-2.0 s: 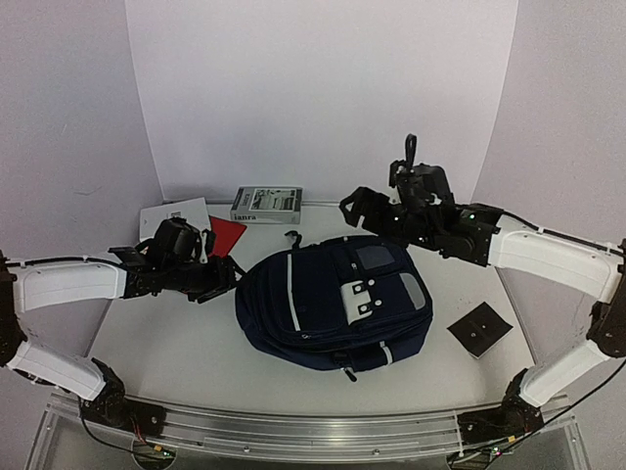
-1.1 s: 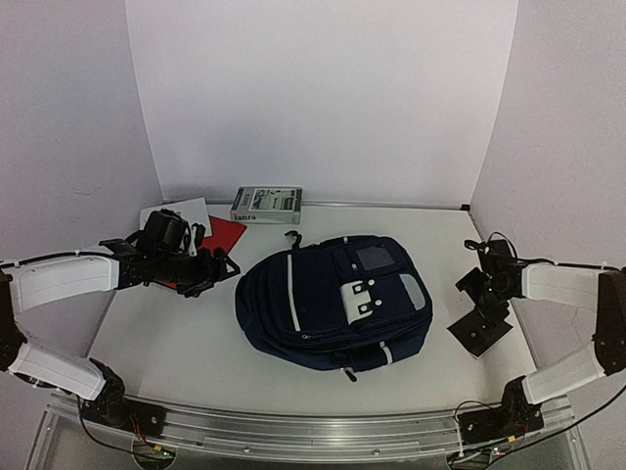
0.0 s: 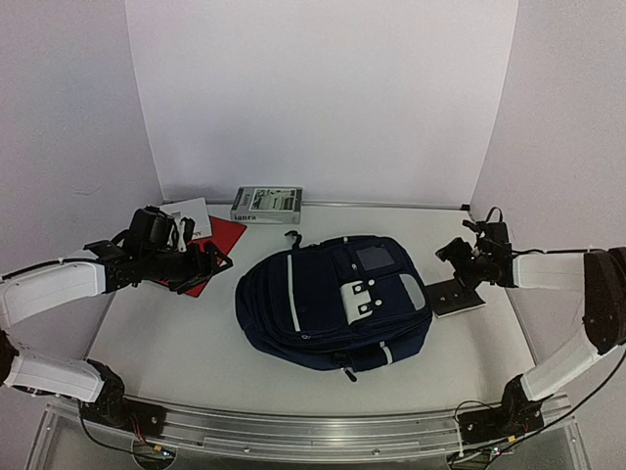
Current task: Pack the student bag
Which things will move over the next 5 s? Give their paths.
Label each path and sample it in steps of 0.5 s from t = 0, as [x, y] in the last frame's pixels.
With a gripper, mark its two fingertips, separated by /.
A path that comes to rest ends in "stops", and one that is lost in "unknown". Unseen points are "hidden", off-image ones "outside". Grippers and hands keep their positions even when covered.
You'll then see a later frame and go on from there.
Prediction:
small black notebook: [454, 297] [452, 297] [452, 297] [448, 291] [459, 261] [427, 247] [369, 244] [310, 240] [273, 242] [257, 251] [227, 256]
left gripper: [233, 262]/[232, 265] [232, 264]/[231, 268] [231, 264]/[230, 267] [228, 264]/[227, 267] [224, 262]/[223, 265] [230, 255]/[229, 258] [242, 244]/[241, 247] [253, 233]/[252, 237] [258, 232]/[257, 236] [243, 244]/[243, 249] [214, 251]/[214, 254]
right gripper: [436, 254]/[459, 283] [456, 292]/[467, 319] [446, 298]/[458, 317] [449, 296]/[452, 308] [460, 269]/[462, 275] [434, 256]/[435, 260] [384, 251]/[385, 255] [334, 246]/[334, 250] [303, 244]/[303, 247] [298, 252]/[299, 259] [292, 268]/[294, 284]

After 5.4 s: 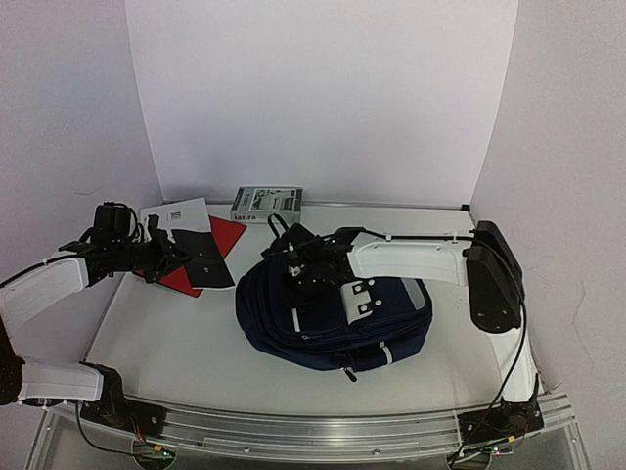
navy blue backpack: [334, 303] [334, 303] [336, 303] [339, 303] [342, 305] [344, 306] [342, 306] [341, 307] [316, 311] [290, 314] [283, 315]
small black notebook: [202, 259] [211, 264] [233, 280] [261, 292] [291, 298] [306, 301] [302, 304] [308, 306] [289, 311] [271, 317] [265, 319]
left gripper: [192, 256]/[191, 258] [200, 260]/[199, 263] [220, 274]/[219, 277] [246, 286]/[245, 289] [275, 292]/[274, 296] [291, 295]/[289, 301] [289, 295]/[284, 307] [295, 302]/[293, 307] [267, 301]/[265, 306] [240, 299]/[238, 304] [228, 298]/[226, 304]
right gripper: [287, 282]/[291, 304] [287, 289]/[290, 298] [297, 269]/[299, 275] [305, 255]/[306, 260] [307, 254]/[308, 259] [309, 253]/[310, 258] [310, 253]/[311, 258] [311, 252]/[313, 257] [333, 241]/[337, 249] [355, 231]/[361, 241] [361, 260]/[367, 268]

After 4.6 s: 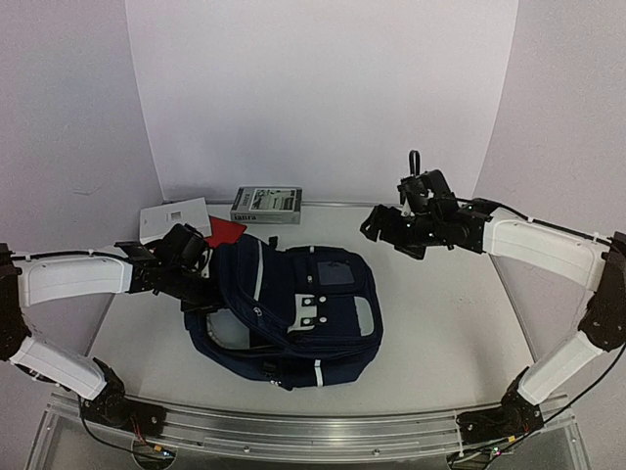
navy blue backpack: [284, 315] [283, 316] [281, 316] [294, 299] [297, 294] [297, 294] [311, 300] [333, 311] stops
left gripper: [233, 299]/[231, 304] [227, 298]/[224, 304] [221, 298]/[218, 304] [214, 292]/[211, 298] [234, 250]/[231, 254] [249, 247]/[247, 251] [264, 274]/[261, 279] [283, 313]/[280, 318] [278, 308]/[275, 313] [266, 292]/[264, 296] [263, 287]/[261, 295]
right gripper: [361, 228]/[368, 239] [360, 266]/[365, 275] [355, 289]/[360, 299] [363, 259]/[367, 267] [375, 263]/[381, 270] [375, 287]/[381, 296] [381, 281]/[387, 290] [393, 257]/[399, 267] [387, 273]/[392, 282] [376, 298]/[381, 306] [383, 293]/[388, 301]

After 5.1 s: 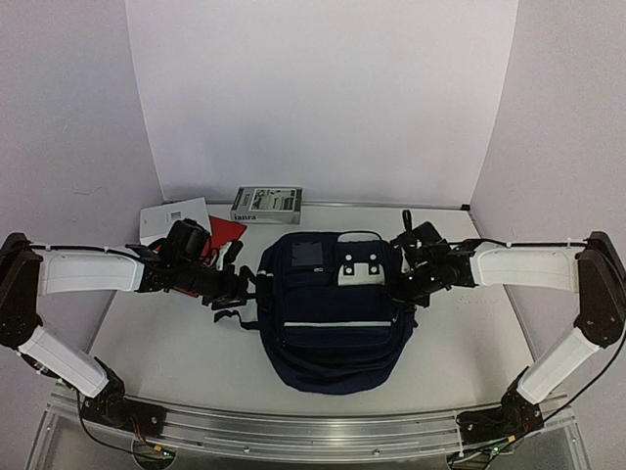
navy blue backpack: [335, 309] [354, 292] [355, 291] [355, 290] [356, 289] [357, 288] [359, 287] [359, 287] [359, 287] [357, 285] [352, 281]
left gripper: [262, 287]/[260, 296] [271, 290]/[270, 294] [270, 290]/[269, 294] [267, 289]/[266, 293] [265, 287]/[264, 291] [289, 295]/[288, 299] [317, 305]/[315, 309] [325, 306]/[323, 311] [328, 305]/[326, 309] [329, 307]/[325, 313] [330, 309]/[325, 322]
right gripper: [385, 291]/[390, 299] [387, 256]/[391, 263] [340, 289]/[345, 297] [310, 313]/[315, 322] [305, 313]/[311, 321] [317, 298]/[322, 305] [332, 280]/[336, 286] [334, 279]/[338, 285] [337, 279]/[341, 285] [333, 278]/[336, 284] [320, 272]/[324, 279]

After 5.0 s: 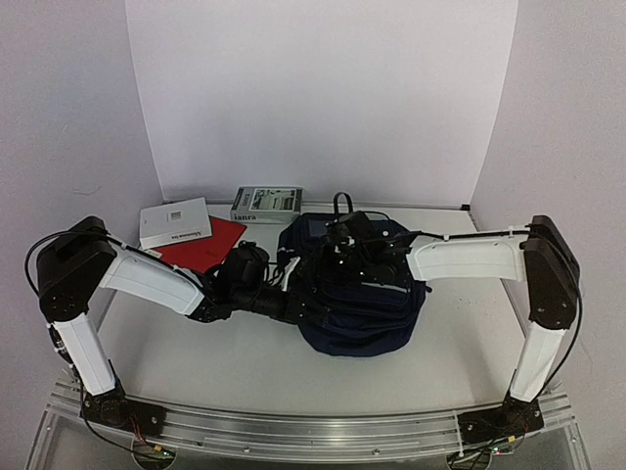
navy blue backpack: [352, 281] [352, 281] [351, 281] [351, 281] [351, 281] [351, 281] [348, 281] [337, 279] [315, 279] [299, 280] [299, 281]
left gripper: [331, 309]/[325, 322] [325, 309]/[321, 317] [324, 310]/[321, 316] [321, 310]/[318, 315] [310, 309]/[308, 314] [309, 298]/[306, 303] [306, 288]/[303, 294] [291, 289]/[289, 294] [267, 288]/[265, 293] [275, 290]/[271, 296] [320, 294]/[314, 301]
right gripper: [319, 272]/[323, 279] [333, 275]/[336, 284] [327, 319]/[330, 328] [319, 330]/[322, 336] [316, 330]/[319, 336] [317, 330]/[320, 336] [322, 328]/[325, 334] [335, 320]/[337, 325] [347, 316]/[349, 321] [355, 308]/[356, 313] [357, 297]/[359, 302]

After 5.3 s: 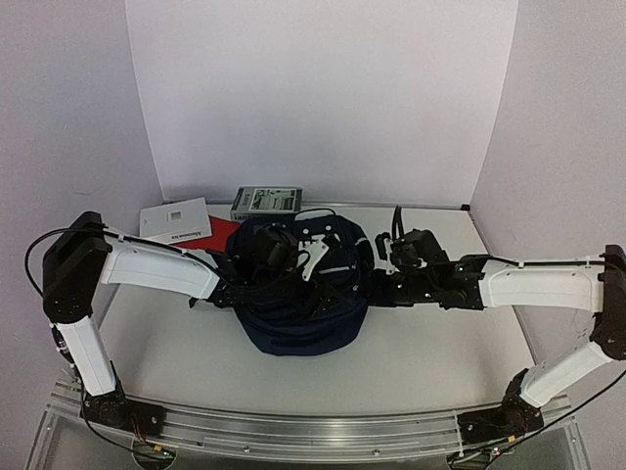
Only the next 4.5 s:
navy blue backpack: [299, 282] [300, 283] [301, 284] [297, 286] [290, 289] [277, 277] [264, 263] [260, 263] stops
left gripper: [344, 296]/[337, 304] [350, 291]/[343, 299] [355, 287]/[349, 294] [339, 292]/[333, 298] [322, 294]/[317, 300] [299, 260]/[295, 265] [276, 221]/[273, 224] [272, 216]/[269, 219] stops
right gripper: [359, 291]/[360, 296] [360, 290]/[361, 295] [361, 290]/[362, 295] [360, 282]/[361, 286] [351, 271]/[352, 276] [350, 267]/[351, 271] [350, 264]/[350, 268] [338, 266]/[338, 270] [327, 270]/[328, 274] [322, 273]/[323, 277]

